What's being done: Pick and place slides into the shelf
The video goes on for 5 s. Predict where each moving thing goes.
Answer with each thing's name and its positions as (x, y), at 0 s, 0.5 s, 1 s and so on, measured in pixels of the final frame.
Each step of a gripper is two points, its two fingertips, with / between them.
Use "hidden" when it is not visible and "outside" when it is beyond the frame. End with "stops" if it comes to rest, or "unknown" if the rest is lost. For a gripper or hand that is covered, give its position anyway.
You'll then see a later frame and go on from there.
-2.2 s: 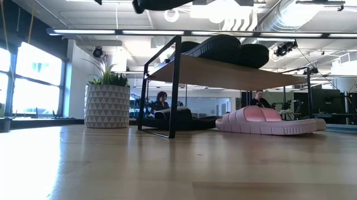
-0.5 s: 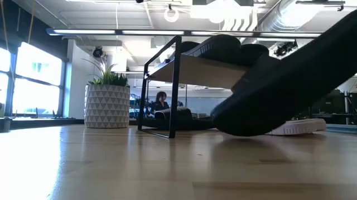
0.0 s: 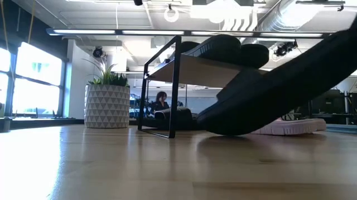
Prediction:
black slide sandal: (281, 83) (267, 103) (261, 109) (256, 115) (251, 120) (252, 121) (252, 121) (251, 121) (248, 121) (243, 121) (233, 121)
robot's left gripper: outside outside outside outside outside outside outside outside outside outside (147, 21)/(147, 1)
robot's right gripper: (355, 51)/(351, 50) (329, 89)/(327, 86) (310, 123)/(308, 119) (303, 133)/(298, 124) (306, 132)/(300, 116) (323, 111)/(315, 96) outside outside (318, 141)/(318, 141) (272, 137)/(272, 137) (262, 136)/(262, 136)

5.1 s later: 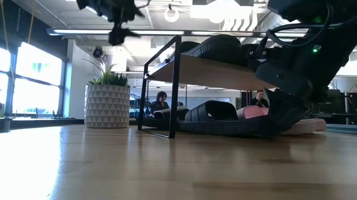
black slide sandal: (180, 121) (180, 121) (180, 121) (180, 121) (180, 121) (179, 120) (179, 119) (177, 119) (176, 119) (169, 119) (162, 119)
robot's left gripper: (143, 33)/(146, 15) (146, 70)/(154, 58) (153, 84)/(161, 75) (150, 94)/(149, 90) (156, 100)/(149, 100) (160, 107)/(151, 109) (167, 107)/(160, 111) (167, 112)/(162, 118) (164, 119)/(163, 120) (158, 119)/(158, 119) (147, 118)/(147, 118)
robot's right gripper: (265, 138)/(265, 138) (282, 143)/(282, 143) (301, 149)/(301, 149) (300, 147)/(300, 147) (290, 146)/(290, 146) stops

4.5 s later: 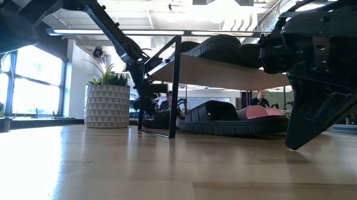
plant in patterned pot: (108, 99) (105, 99) (103, 99) (101, 99) (99, 99) stops
robot's left gripper: (158, 119)/(158, 119) (147, 118)/(147, 118) (150, 113)/(150, 113) (149, 110)/(149, 110) (149, 106)/(146, 107) (157, 104)/(151, 108) (156, 106)/(149, 110) (160, 107)/(155, 112) (162, 109)/(157, 114) (161, 110)/(159, 113) (163, 110)/(161, 112)

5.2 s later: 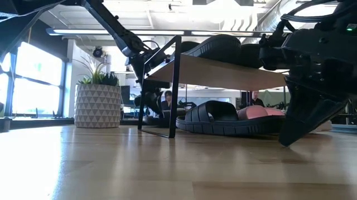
robot's left gripper: (163, 110)/(162, 112) (163, 110)/(163, 110) (159, 106)/(159, 106) (156, 97)/(156, 97) (159, 94)/(159, 94) (162, 89)/(163, 87) (158, 103)/(164, 98) (166, 112)/(173, 104) (166, 113)/(173, 106) (168, 118)/(175, 111) (174, 112)/(175, 111)
robot's right gripper: (281, 144)/(281, 144) (279, 143)/(279, 143) (279, 143)/(279, 143) (237, 28)/(237, 28) outside outside (215, 28)/(216, 32) stops

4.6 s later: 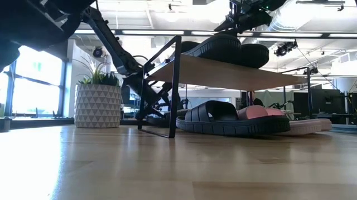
black slide sandal: (181, 118) (183, 116) (185, 113) (184, 94) (182, 74) (179, 51) (177, 28) (176, 18) stops
robot's left gripper: (170, 117)/(176, 110) (175, 111)/(175, 111) (177, 107)/(177, 107) (178, 89)/(178, 88) (174, 64)/(174, 64) (167, 35)/(167, 35) (161, 15)/(161, 14) stops
robot's right gripper: (215, 30)/(215, 34) (215, 30)/(215, 34) (215, 31)/(215, 34) (215, 32)/(215, 35) (215, 32)/(215, 35) (220, 13)/(219, 15) (221, 7)/(219, 5) outside (216, 3)/outside (212, 7)/outside (205, 10)/(201, 3)

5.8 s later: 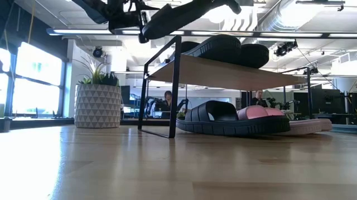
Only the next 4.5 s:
black slide sandal: (178, 18) (183, 10) (186, 9) (189, 10) (188, 9) (181, 2) hidden (270, 27) (297, 75) (281, 100)
robot's left gripper: (161, 20)/(159, 9) (158, 10)/(156, 1) (160, 16)/(158, 6) (159, 24)/(158, 14) (156, 33)/(156, 24) (154, 34)/(155, 25) (154, 32)/(154, 23) (157, 34)/(157, 25) stops
robot's right gripper: (206, 9)/(205, 7) (206, 4)/(206, 3) (207, 2)/(207, 0) (216, 0)/outside (217, 0)/outside outside outside outside outside outside

